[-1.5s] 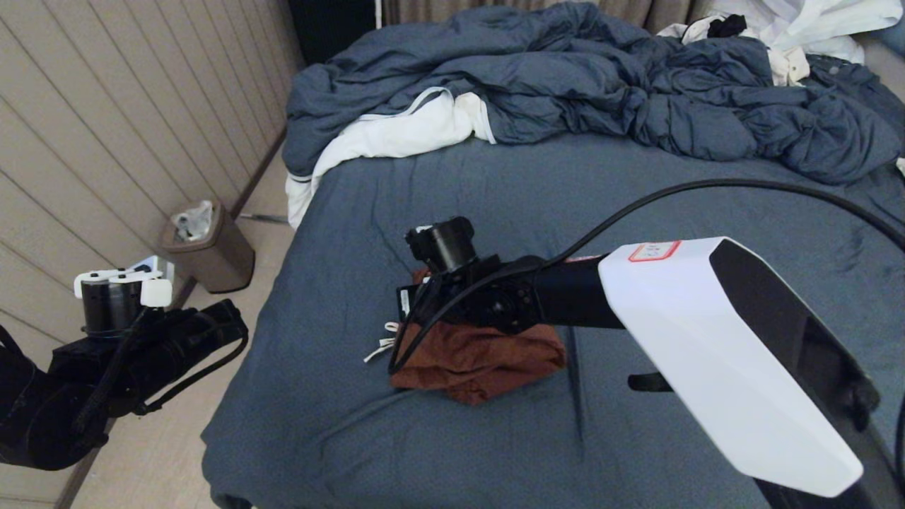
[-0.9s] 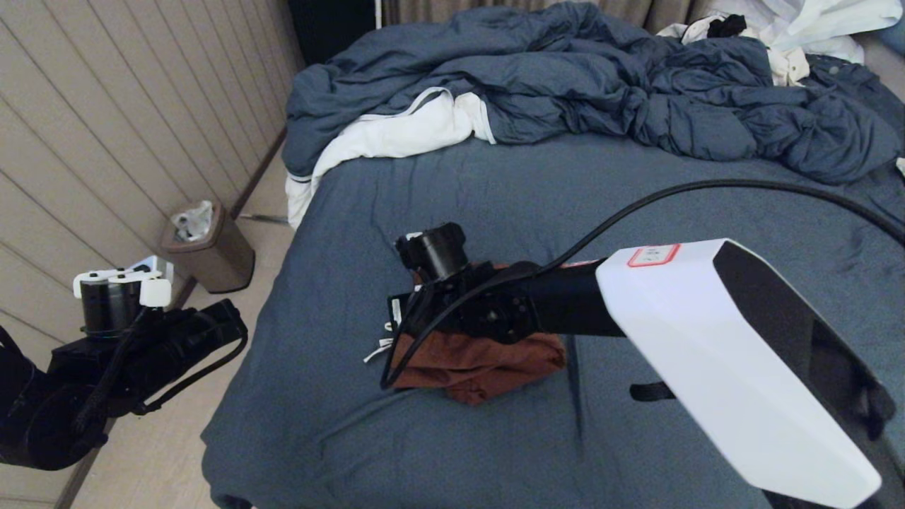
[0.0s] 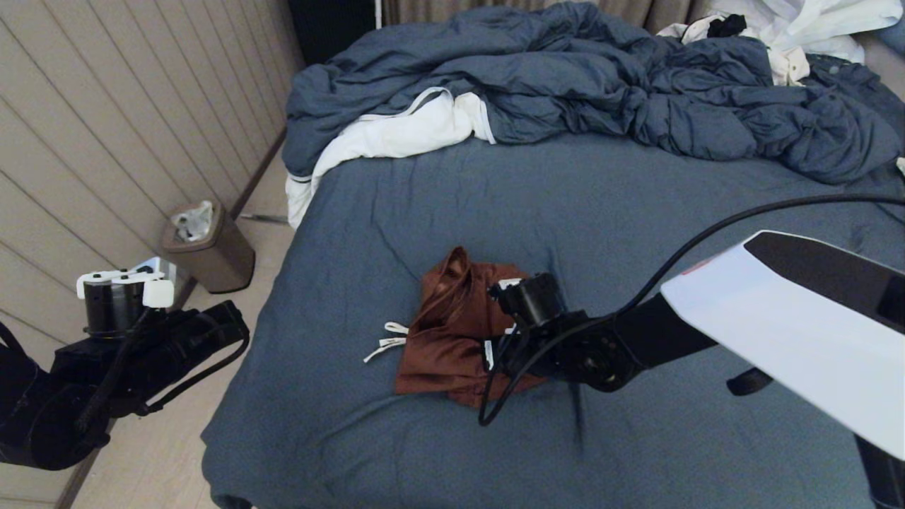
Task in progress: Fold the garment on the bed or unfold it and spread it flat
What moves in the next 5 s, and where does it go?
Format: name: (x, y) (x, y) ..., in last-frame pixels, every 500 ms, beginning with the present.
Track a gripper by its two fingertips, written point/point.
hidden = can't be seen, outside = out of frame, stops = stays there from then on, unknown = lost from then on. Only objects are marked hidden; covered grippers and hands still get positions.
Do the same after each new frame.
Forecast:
robot's left gripper: (236, 318)/(237, 317) (236, 319)/(237, 318) (236, 318)/(237, 317) (235, 316)/(236, 316) (236, 317)/(237, 316) (231, 313)/(232, 312) (233, 313)/(234, 313) (192, 291)/(193, 290) (2, 316)/(4, 315) outside outside
robot's right gripper: (498, 353)/(499, 352) (514, 355)/(516, 354) (501, 301)/(503, 301) (491, 277)/(492, 277) (467, 282)/(469, 282) (429, 287)/(431, 287) (402, 285)/(404, 285) (447, 239)/(449, 239) (605, 233)/(607, 233) (892, 378)/(896, 378) outside

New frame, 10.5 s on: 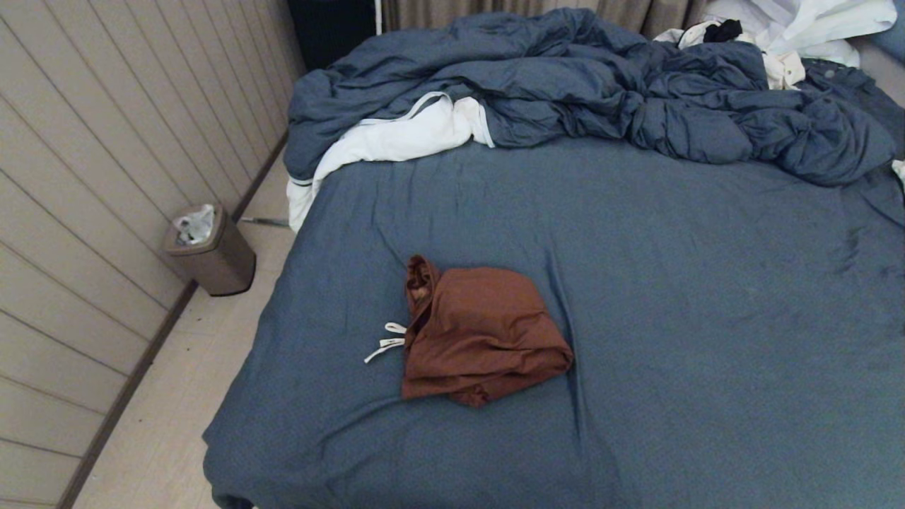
robot's right gripper: outside outside outside (676, 253)/(679, 253) (461, 308)/(463, 308) (398, 346)/(428, 329) (397, 345)/(440, 319) (397, 358)/(443, 328) (403, 365)/(441, 338) (430, 340)/(433, 338) (441, 305)/(444, 303)

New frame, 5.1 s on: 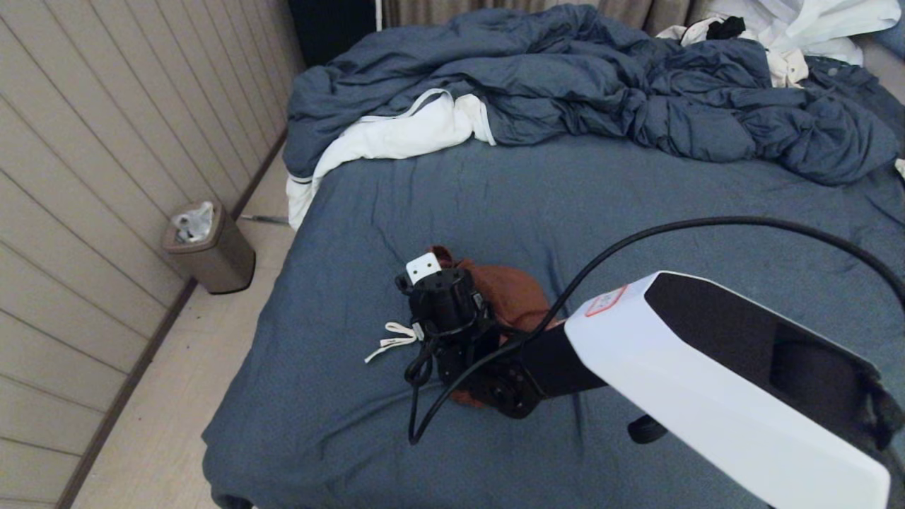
rust-brown drawstring shorts: (492, 329) (499, 325) (516, 320) (535, 315) (553, 310) stops
robot's left gripper: outside outside outside outside outside outside outside outside outside outside outside/(1, 413)
robot's right gripper: (444, 300)/(448, 298) (507, 269)/(511, 268) (601, 265)/(605, 264) (659, 273)/(663, 272) (669, 287)/(679, 287) (653, 277)/(697, 274) (664, 237)/(719, 239) (665, 300)/(667, 300) (646, 342)/(648, 343) (647, 351)/(649, 351) (651, 351)/(653, 351)

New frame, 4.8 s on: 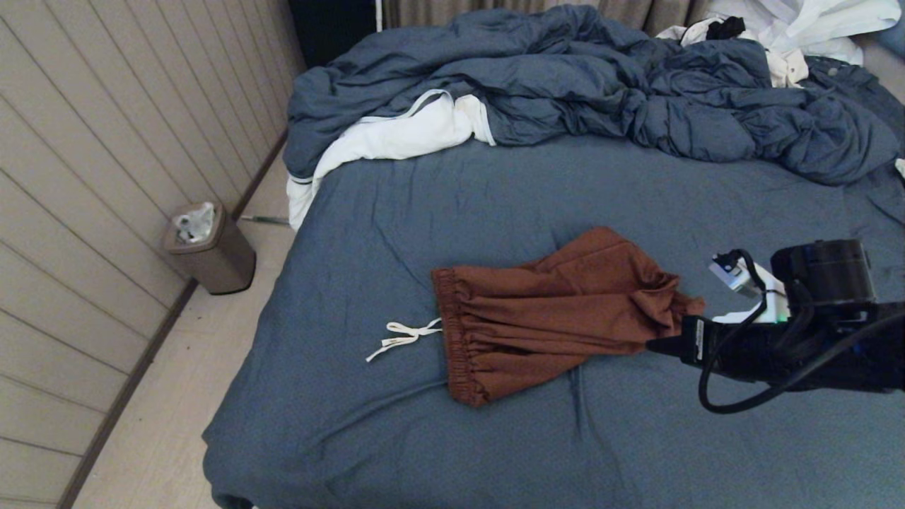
rust-brown drawstring shorts: (554, 310) (554, 310) (554, 310) (554, 310) (554, 310) (554, 310) (555, 310) (532, 318) (500, 330) (470, 340) (465, 341)
robot's left gripper: outside (178, 341)/(179, 341) (340, 339)/(341, 338) (383, 348)/(411, 338) (419, 349)/(466, 340) (439, 360)/(494, 358) (452, 374)/(488, 375) (463, 373)/(467, 374) (399, 376)/(403, 376) (338, 375)/(342, 374) (321, 375)/(353, 371)

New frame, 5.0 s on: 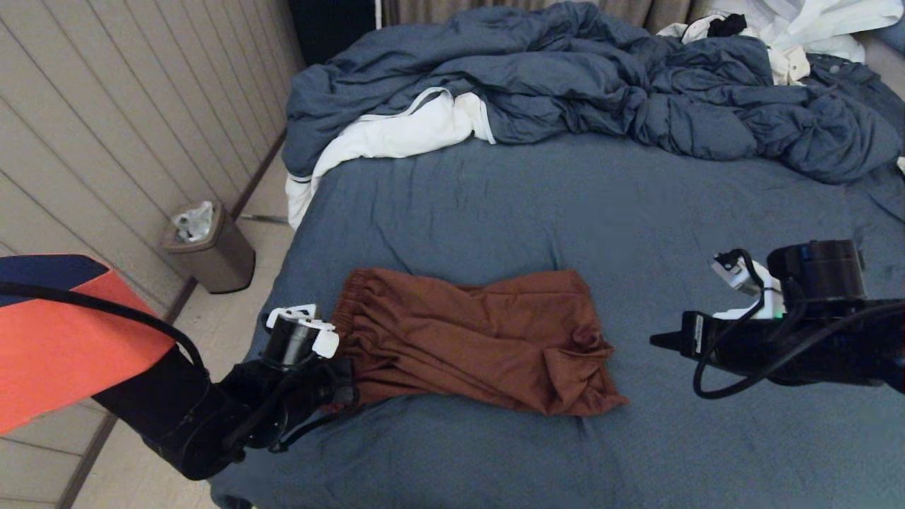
robot's left gripper: (321, 375)/(353, 371) (299, 343)/(352, 332) (295, 318)/(306, 315) (305, 335)/(306, 334) (318, 356)/(319, 355) (322, 313)/(337, 307) (336, 256)/(374, 241) (339, 282)/(383, 268) (326, 290)/(372, 274) (335, 292)/(384, 276) (354, 287)/(373, 281)
robot's right gripper: (654, 347)/(655, 347) (653, 349)/(655, 350) (655, 348)/(657, 348) (651, 352)/(653, 352) (645, 346)/(646, 347) (640, 329)/(648, 331) (597, 283)/(630, 291) (559, 293)/(601, 299) (544, 286)/(589, 290) (541, 287)/(587, 291) (556, 289)/(572, 290)

